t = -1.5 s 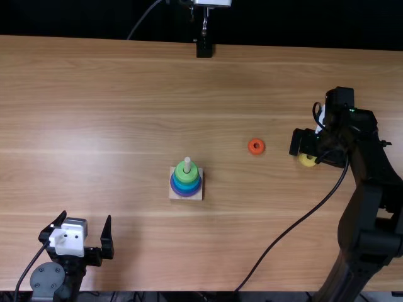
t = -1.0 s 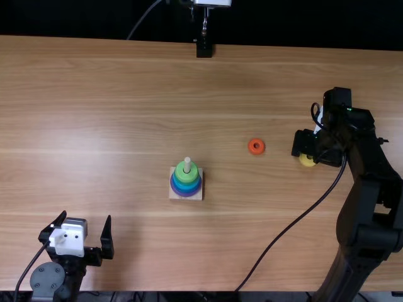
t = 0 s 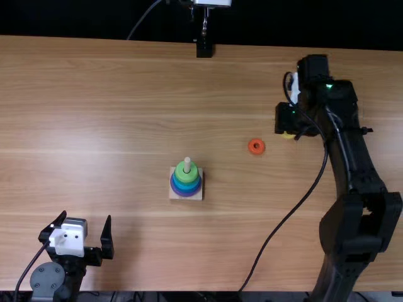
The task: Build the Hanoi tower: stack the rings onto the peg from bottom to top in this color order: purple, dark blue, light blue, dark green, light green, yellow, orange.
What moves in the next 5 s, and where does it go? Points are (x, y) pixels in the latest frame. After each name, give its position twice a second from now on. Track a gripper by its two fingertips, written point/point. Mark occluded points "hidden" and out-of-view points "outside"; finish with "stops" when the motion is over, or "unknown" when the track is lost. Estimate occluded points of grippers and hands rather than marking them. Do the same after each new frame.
yellow ring: (290, 130) hidden hidden hidden hidden hidden hidden hidden (187, 170) stops
robot's right gripper: (274, 124)/(294, 125) (224, 139)/(243, 132) (186, 152)/(206, 141) (181, 155)/(200, 143) (180, 155)/(200, 143) (176, 158)/(195, 145) (174, 160)/(193, 147) (172, 162)/(191, 150) (167, 165)/(195, 147) (174, 147)/(209, 130) (215, 123)/(254, 118)

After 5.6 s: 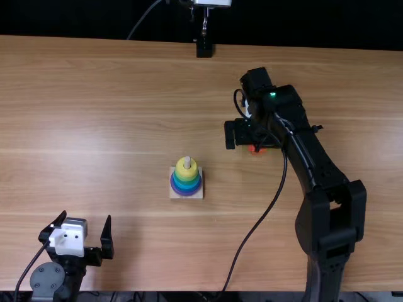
robot's right gripper: (230, 142)/(265, 141) (238, 139)/(274, 139) (240, 144)/(274, 145) (238, 142)/(272, 143) (240, 144)/(268, 144) (246, 145)/(262, 144) (246, 135)/(262, 132) (220, 141)/(237, 134) (196, 148)/(213, 138) (178, 161)/(194, 149) (178, 161)/(194, 149)

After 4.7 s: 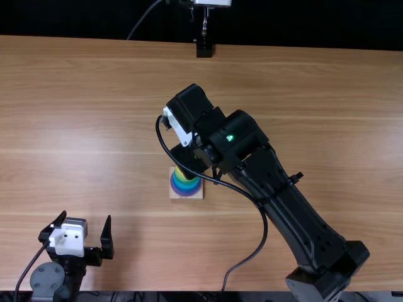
robot's right gripper: (178, 161)/(194, 149) (178, 161)/(194, 149) (178, 161)/(194, 149) (177, 162)/(192, 150) (179, 166)/(194, 155) (173, 167)/(198, 149) (182, 140)/(217, 122) (259, 97)/(305, 89) (314, 151)/(361, 153) (311, 190)/(357, 193) (300, 202)/(341, 205)

